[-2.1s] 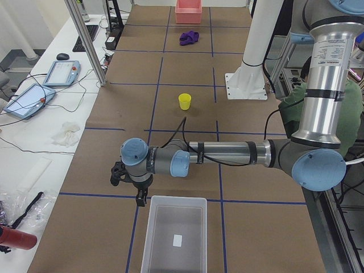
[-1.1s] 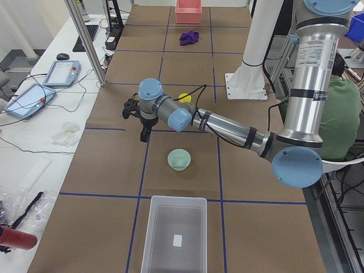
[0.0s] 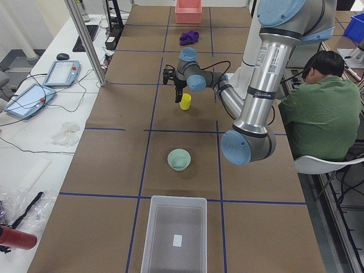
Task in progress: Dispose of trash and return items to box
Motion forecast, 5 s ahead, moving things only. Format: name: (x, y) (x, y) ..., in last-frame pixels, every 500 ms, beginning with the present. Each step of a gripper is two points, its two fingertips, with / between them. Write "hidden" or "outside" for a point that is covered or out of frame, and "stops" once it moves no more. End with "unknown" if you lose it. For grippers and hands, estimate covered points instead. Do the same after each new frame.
yellow cup: (185, 101) (185, 101) (185, 101) (185, 100) (183, 96) (173, 94) (161, 92) (151, 99) (142, 117) (133, 135) (147, 162)
purple cloth: (189, 38) (189, 38) (189, 38) (189, 38) (189, 38) (189, 38) (189, 38) (189, 38) (188, 37) (188, 36) (184, 27)
robot's left gripper: (176, 103)/(177, 91) (181, 106)/(181, 95) (186, 109)/(186, 99) (186, 107)/(186, 103) (184, 101)/(184, 100) (175, 91)/(175, 91) (161, 89)/(161, 89) (147, 97)/(148, 97) (134, 114)/(135, 114) (126, 137)/(127, 137) (126, 168)/(126, 167)
robot's right gripper: (174, 1)/outside (174, 1)/outside (174, 1)/outside (174, 1)/outside (174, 2)/outside (175, 15)/(176, 10) (184, 28)/(185, 23) (191, 35)/(191, 30) (193, 38)/(193, 34) (190, 32)/(190, 32) (187, 18)/(187, 18)

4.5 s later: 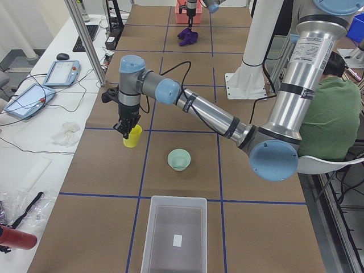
yellow cup: (133, 136) (147, 163) (162, 189) (171, 203) (173, 206) (173, 217) (171, 234) (168, 234) (165, 233) (161, 232) (161, 232)
purple cloth: (188, 36) (184, 26) (180, 16) (178, 8) (179, 3) stops
robot's left gripper: (126, 138)/(126, 138) (126, 169)/(127, 168) (153, 198)/(153, 198) (169, 216)/(169, 215) (169, 214)/(170, 213) (171, 214)/(171, 212) (166, 218)/(172, 203) (150, 190)/(157, 174) (152, 165)/(159, 149) (171, 168)/(176, 152) (179, 175)/(182, 160)
robot's right gripper: (190, 32)/(190, 31) (187, 17)/(187, 17) (183, 5)/(183, 5) outside outside outside outside outside outside outside outside

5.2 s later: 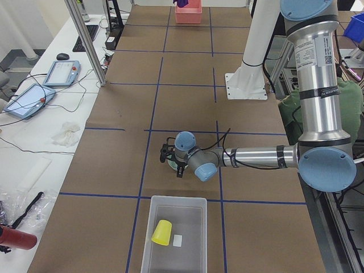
pale green bowl: (179, 159) (180, 159) (181, 157) (182, 154) (183, 152) hidden (168, 175) hidden hidden hidden (179, 262)
robot's left gripper: (179, 175)/(182, 161) (179, 169)/(179, 166) (179, 168)/(179, 167) (179, 165)/(179, 165) (181, 157)/(181, 157) (171, 161)/(171, 160) (163, 199)/(163, 199) (171, 243)/(171, 243) (181, 259)/(181, 259) (178, 270)/(178, 269) outside/(173, 262)
robot's right gripper: outside outside outside outside outside outside outside outside outside (184, 2)/outside (183, 3)/outside

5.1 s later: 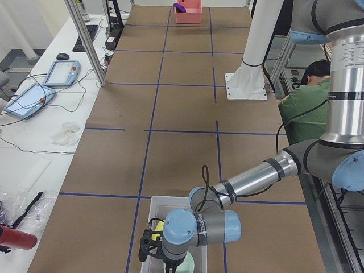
robot's left gripper: outside/(171, 258) (139, 245)/(149, 220) (137, 205)/(148, 185) (146, 199)/(154, 179) (150, 201)/(157, 181) (154, 203)/(160, 183) stops

